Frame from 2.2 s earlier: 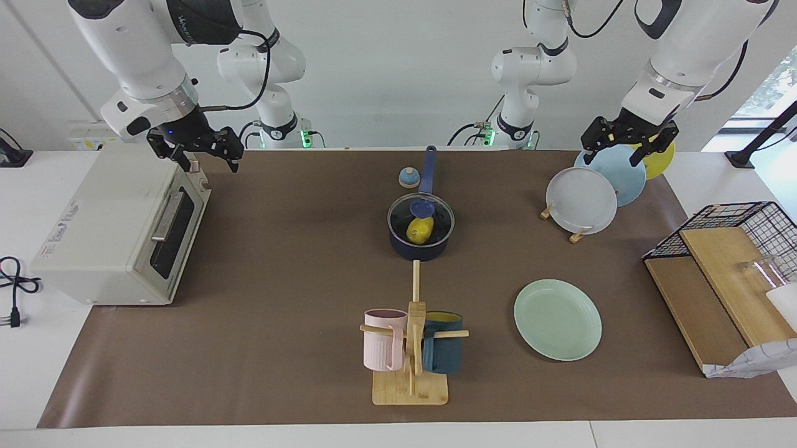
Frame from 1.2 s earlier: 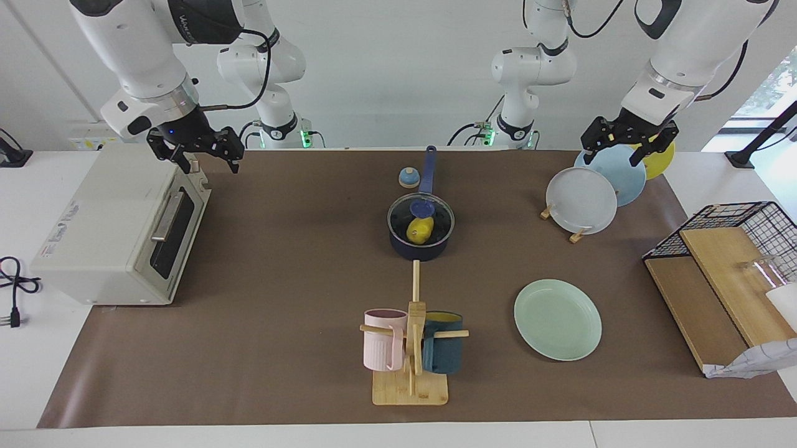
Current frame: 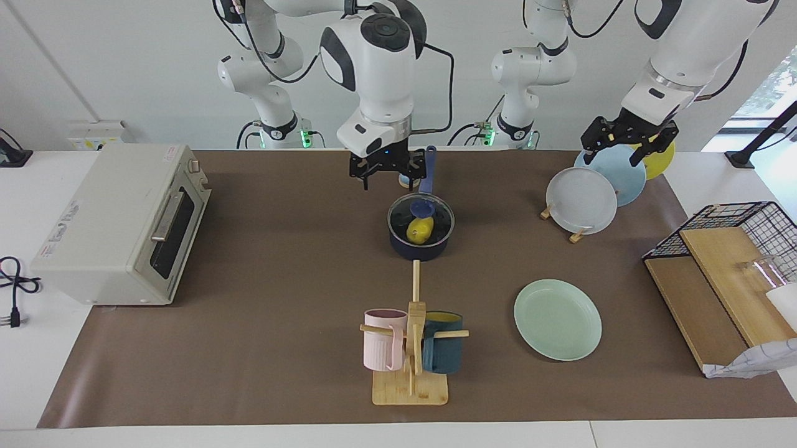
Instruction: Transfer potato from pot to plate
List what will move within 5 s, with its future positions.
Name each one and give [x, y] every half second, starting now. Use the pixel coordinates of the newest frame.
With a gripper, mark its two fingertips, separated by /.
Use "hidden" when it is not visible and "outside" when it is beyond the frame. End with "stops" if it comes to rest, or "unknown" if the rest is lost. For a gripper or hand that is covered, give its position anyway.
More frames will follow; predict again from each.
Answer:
glass lid with blue knob: [421, 219] [421, 219] [421, 219] [421, 219] [421, 219] [421, 219] [417, 218] [368, 237] [315, 252] [283, 259] [279, 258]
robot's left gripper: [590, 160]/[633, 161] [590, 160]/[633, 161] [590, 160]/[633, 161] [590, 160]/[633, 161] [590, 160]/[633, 161] [590, 160]/[633, 161] [590, 160]/[633, 161] [567, 170]/[609, 167] [490, 178]/[529, 172] [432, 201]/[465, 192] [416, 224]/[447, 214]
robot's right gripper: [367, 188]/[408, 189] [408, 198]/[446, 198] [410, 212]/[446, 212] [405, 212]/[440, 212] [405, 212]/[438, 212] [410, 212]/[434, 212] [408, 209]/[433, 209] [356, 227]/[383, 226] [273, 250]/[301, 246] [269, 251]/[294, 247] [263, 252]/[287, 248]

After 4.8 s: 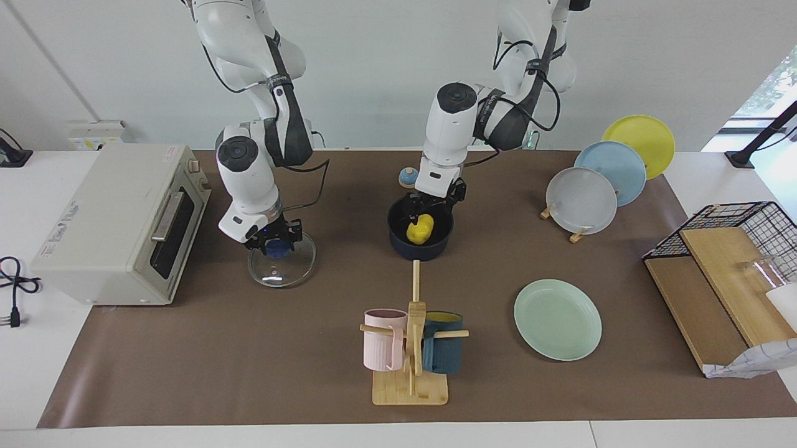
yellow potato: [420, 229] [420, 229] [420, 229] [420, 230] [421, 231] [422, 231] [423, 230] [425, 224] [437, 214] [486, 229] [542, 267]
robot's left gripper: [416, 222]/[447, 211] [415, 226]/[446, 216] [409, 232]/[440, 222] [411, 235]/[441, 226] [410, 237]/[440, 228] [413, 237]/[435, 231] [416, 238]/[433, 233] [418, 232]/[434, 227] [428, 220]/[446, 214] [482, 236]/[500, 231] [554, 281]/[572, 275]
robot's right gripper: [266, 253]/[291, 249] [262, 249]/[286, 245] [254, 249]/[290, 243] [241, 236]/[280, 230] [223, 202]/[267, 197] [213, 182]/[258, 179] [197, 173]/[242, 171] [195, 172]/[240, 171] [190, 172]/[235, 172] stops

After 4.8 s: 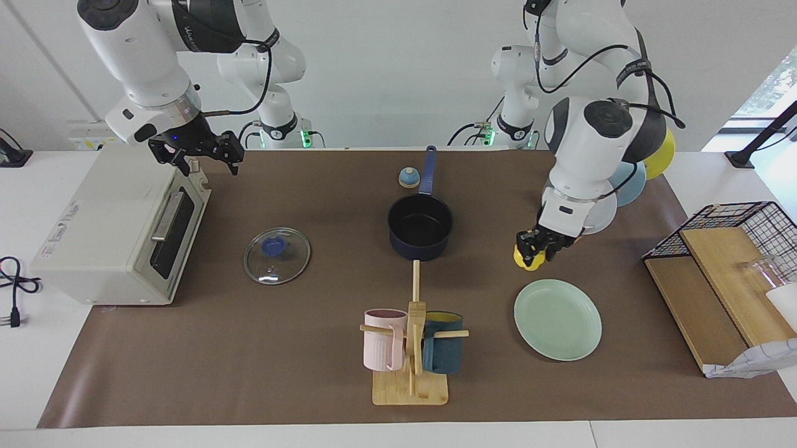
yellow potato: [529, 254] [570, 297] [552, 310] [548, 309] stops
robot's left gripper: [532, 265]/[550, 259] [577, 310]/[593, 303] [563, 323]/[574, 313] [558, 321]/[568, 311] [565, 314]/[587, 295] [593, 268]/[627, 256] [608, 181]/[651, 178] [589, 165]/[631, 164] [587, 162]/[630, 161] [580, 163]/[622, 163] [579, 163]/[621, 163]

